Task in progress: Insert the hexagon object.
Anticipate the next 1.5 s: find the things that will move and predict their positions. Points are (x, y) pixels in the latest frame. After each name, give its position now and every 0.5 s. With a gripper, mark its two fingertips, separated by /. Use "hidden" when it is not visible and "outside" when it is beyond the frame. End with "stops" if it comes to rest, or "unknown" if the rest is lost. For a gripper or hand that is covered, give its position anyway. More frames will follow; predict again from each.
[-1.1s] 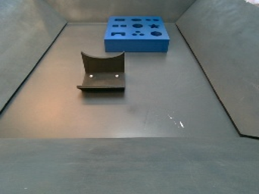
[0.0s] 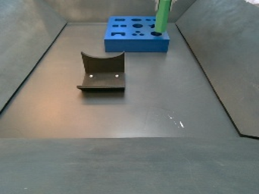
green hexagonal peg: (163, 15) (159, 18) (158, 20) (159, 26)
robot gripper: (156, 11)/(170, 11) (153, 14)/(167, 14) (152, 17)/(166, 17) (154, 23)/(166, 23)

